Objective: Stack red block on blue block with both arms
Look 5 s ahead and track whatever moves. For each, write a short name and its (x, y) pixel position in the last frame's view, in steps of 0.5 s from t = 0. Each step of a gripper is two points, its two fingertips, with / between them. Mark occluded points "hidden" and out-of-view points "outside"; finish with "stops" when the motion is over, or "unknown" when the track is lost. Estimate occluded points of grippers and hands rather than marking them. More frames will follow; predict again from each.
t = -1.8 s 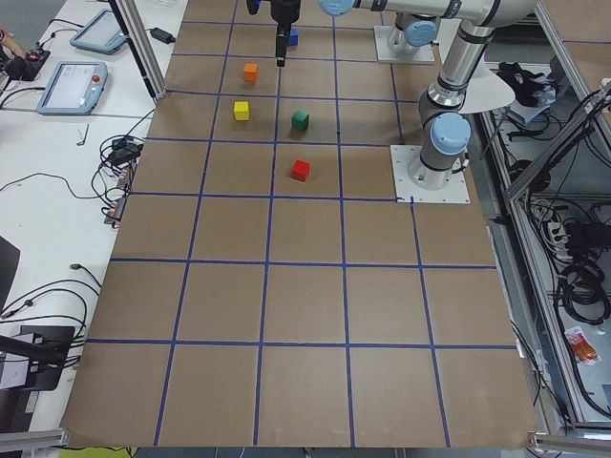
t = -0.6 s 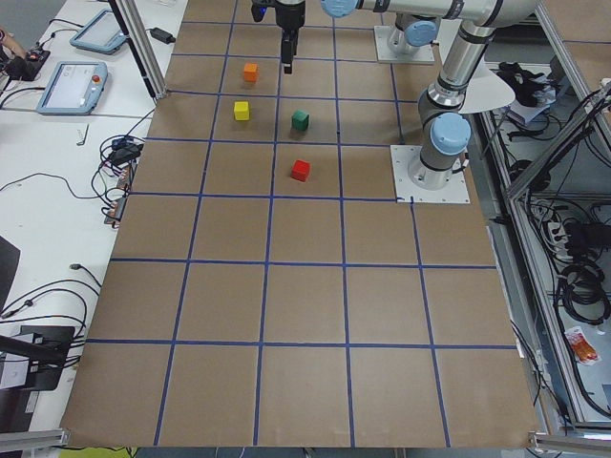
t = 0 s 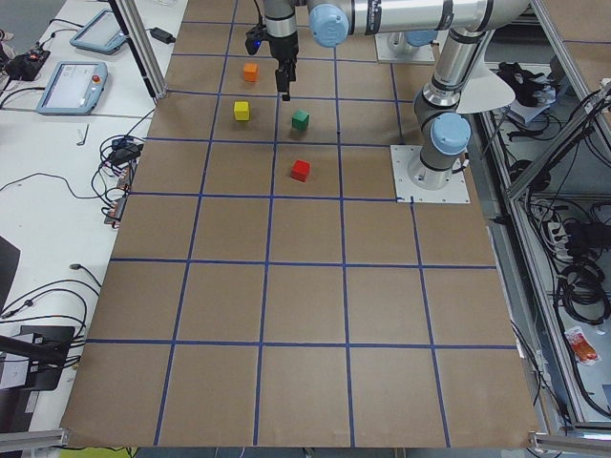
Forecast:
red block: (301, 170) (301, 170) (301, 170) (301, 171) (295, 159) (282, 131) (277, 112) (281, 100) (284, 89) stops
robot's left gripper: (286, 114)/(292, 95) (283, 155)/(292, 136) (291, 168)/(300, 150) (298, 177)/(305, 158) (299, 177)/(304, 163) (285, 156)/(289, 146) (274, 107)/(277, 97) (282, 86)/(284, 76) (288, 91)/(290, 82) (286, 94)/(290, 79) (270, 88)/(277, 71)

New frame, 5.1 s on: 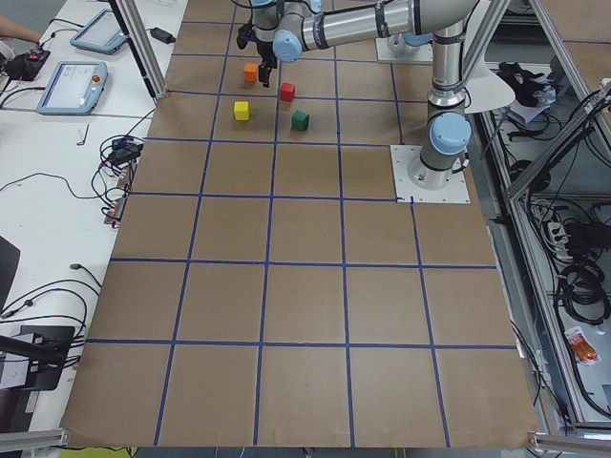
red block: (287, 92) (287, 92) (287, 92) (287, 92) (287, 92) (287, 92) (287, 92) (287, 92) (286, 68) (285, 41) (284, 23)
robot's left gripper: (268, 86)/(276, 69) (274, 79)/(282, 60) (289, 74)/(296, 55) (287, 72)/(294, 53) stops
robot's right gripper: outside (285, 21)/(289, 9) (280, 46)/(284, 34) (280, 71)/(284, 59) (281, 84)/(285, 72) (283, 91)/(288, 79) (285, 95)/(291, 83) (288, 95)/(291, 88) (286, 84)/(289, 76) (283, 47)/(286, 39) (287, 22)/(288, 14)

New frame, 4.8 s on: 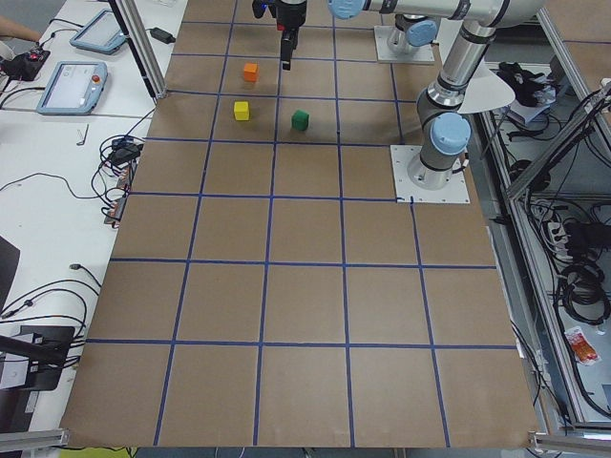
robot's right gripper: (285, 29)/(287, 21) (291, 15)/(290, 9) (292, 19)/(290, 14) (295, 24)/(292, 18) (293, 25)/(291, 19) (293, 27)/(291, 21) (295, 28)/(292, 22) (295, 29)/(293, 23) (295, 28)/(291, 19) (290, 13)/(287, 3) outside

